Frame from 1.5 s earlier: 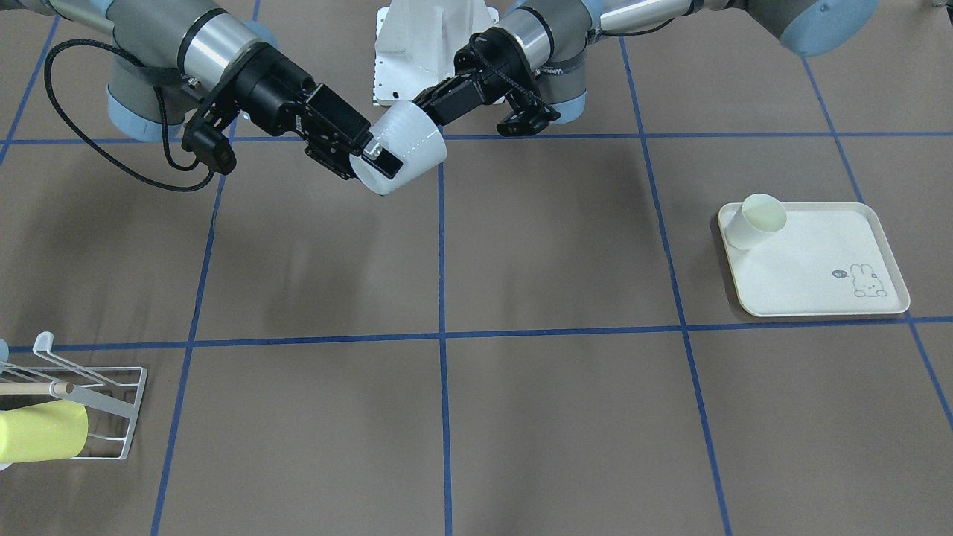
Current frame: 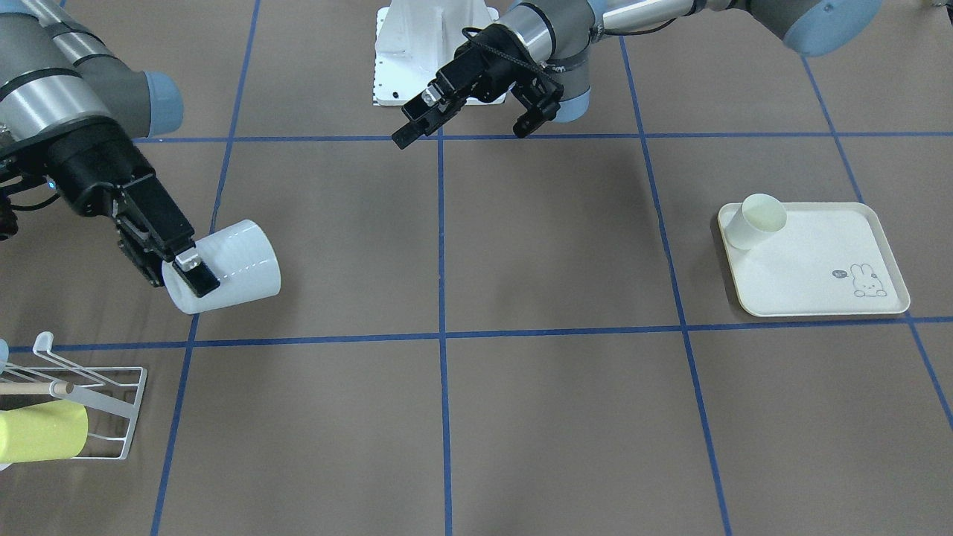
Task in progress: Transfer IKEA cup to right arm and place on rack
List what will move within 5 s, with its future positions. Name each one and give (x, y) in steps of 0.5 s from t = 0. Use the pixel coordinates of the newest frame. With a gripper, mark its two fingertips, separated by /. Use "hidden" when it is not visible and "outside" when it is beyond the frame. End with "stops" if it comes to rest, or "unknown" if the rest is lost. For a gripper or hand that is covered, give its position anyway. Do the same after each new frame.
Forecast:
pale grey-blue cup: (223, 268) (148, 305) (72, 341) (33, 360) hidden hidden hidden hidden (4, 345) (12, 353) (19, 360)
robot's left gripper: (397, 141)/(406, 115) (421, 166)/(395, 142) (473, 190)/(438, 173) (509, 196)/(467, 183) (533, 199)/(492, 188) (542, 199)/(502, 189) (543, 197)/(503, 188) (544, 198)/(505, 189) stops
robot's right gripper: (214, 288)/(205, 305) (124, 351)/(100, 362) (49, 377)/(16, 385) outside outside outside outside outside outside outside outside

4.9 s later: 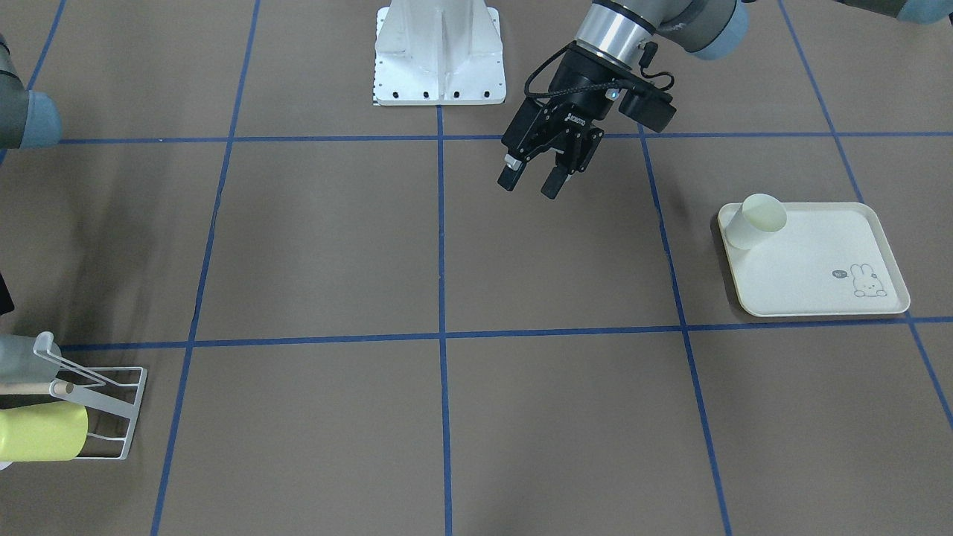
cream white cup: (755, 222) (755, 222) (755, 222) (755, 222) (755, 222) (755, 222) (755, 222) (755, 222) (760, 218) (772, 210) (784, 202)
robot's left gripper: (546, 196)/(507, 187) (607, 203)/(562, 198) (715, 208)/(662, 209) (805, 200)/(748, 201) (829, 196)/(776, 198) (816, 214)/(767, 218) (814, 217)/(767, 221) (805, 213)/(758, 216) (791, 214)/(759, 217) (773, 214)/(772, 214) (804, 195)/(803, 195)
robot's right gripper: outside (2, 316)/outside (60, 269)/outside (206, 231)/(156, 250) (285, 214)/(237, 232) (295, 210)/(247, 229) (297, 209)/(249, 228) (298, 208)/(250, 227) (297, 209)/(250, 227) (298, 208)/(251, 226) (301, 201)/(253, 222)

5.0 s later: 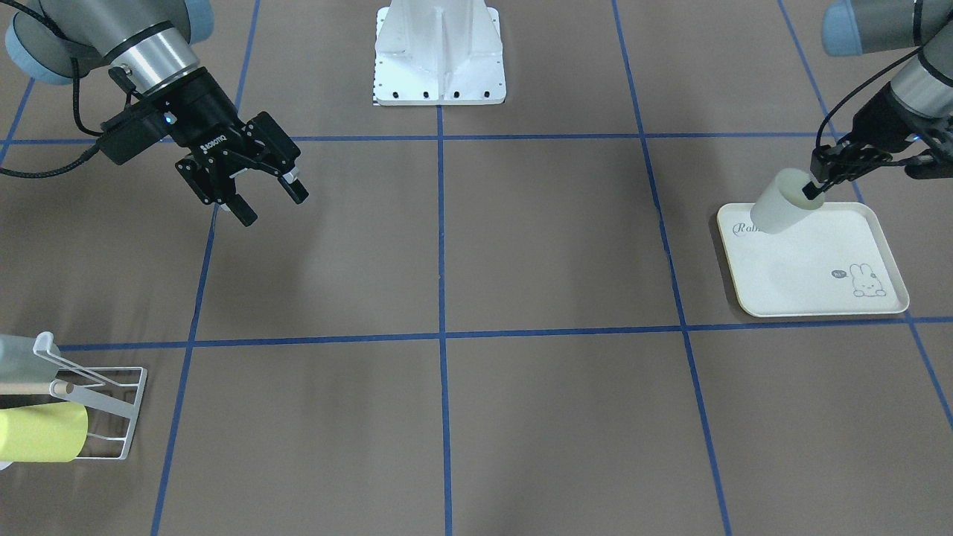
cream white cup: (785, 201) (747, 220) (710, 240) (637, 232) (570, 203) (514, 167) (461, 135) (432, 131) (418, 128) (412, 124) (412, 121)
robot's left gripper: (808, 196)/(807, 196) (803, 221)/(802, 221) (740, 228)/(740, 228) (655, 223)/(655, 223) (567, 193)/(568, 193) (515, 149)/(516, 149) (461, 131)/(462, 131) (435, 127)/(435, 127) (419, 124)/(420, 124) (414, 120)/(415, 120) (401, 114)/(401, 113)
robot's right gripper: (301, 200)/(254, 221) (310, 183)/(271, 208) (318, 165)/(294, 193) (322, 152)/(307, 181) (349, 141)/(337, 172) (373, 124)/(366, 157) (388, 113)/(384, 147) (395, 119)/(389, 151) stops

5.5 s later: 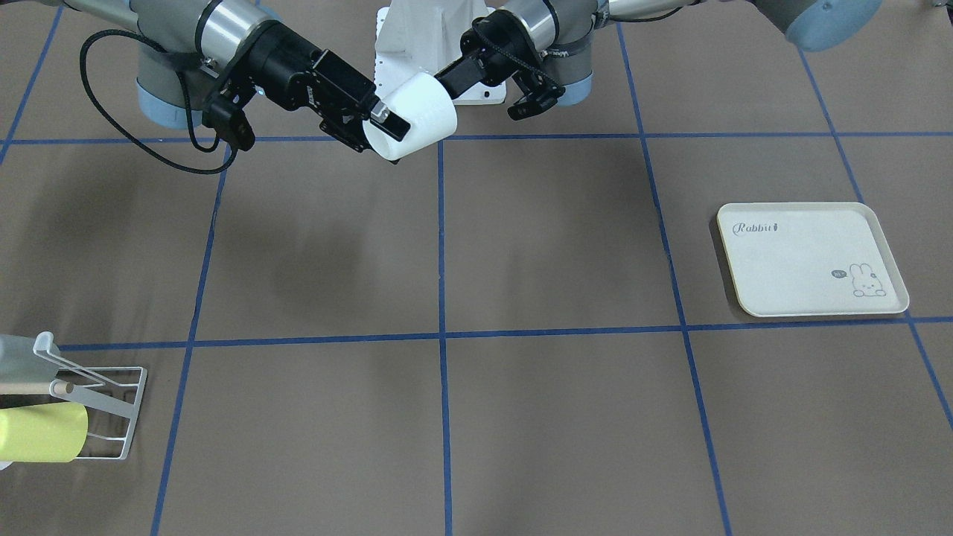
cream white cup: (411, 118) (408, 120) (345, 177) (252, 248) (136, 319) (43, 362) (23, 355) (29, 341) (44, 343) (59, 352) (63, 354)
robot's left gripper: (400, 118)/(402, 118) (403, 122)/(419, 107) (405, 121)/(421, 103) (411, 130)/(417, 100) (426, 174)/(413, 148) (453, 205)/(421, 189) (482, 206)/(441, 196) (489, 206)/(447, 197) (488, 205)/(447, 197) (488, 205)/(447, 196) (502, 213)/(458, 205)
robot's right gripper: (402, 128)/(396, 155) (403, 136)/(398, 157) (357, 175)/(355, 197) (237, 264)/(237, 284) (119, 340)/(103, 354) (11, 382)/outside outside (24, 355)/outside (29, 351)/outside (56, 343)/outside (43, 330)/outside

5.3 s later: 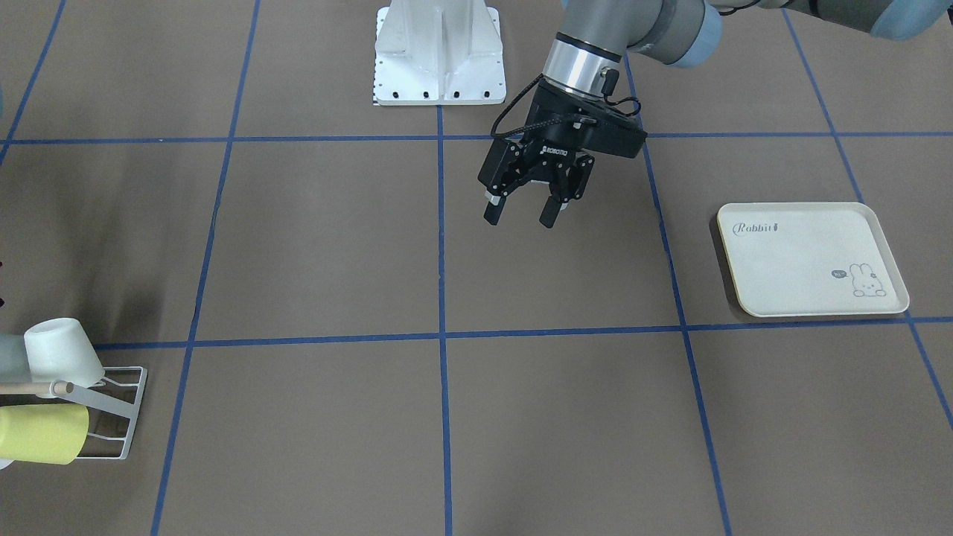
robot's left gripper: (542, 225)/(491, 220) (655, 234)/(593, 235) (805, 234)/(739, 228) (941, 209)/(874, 197) outside outside outside stops

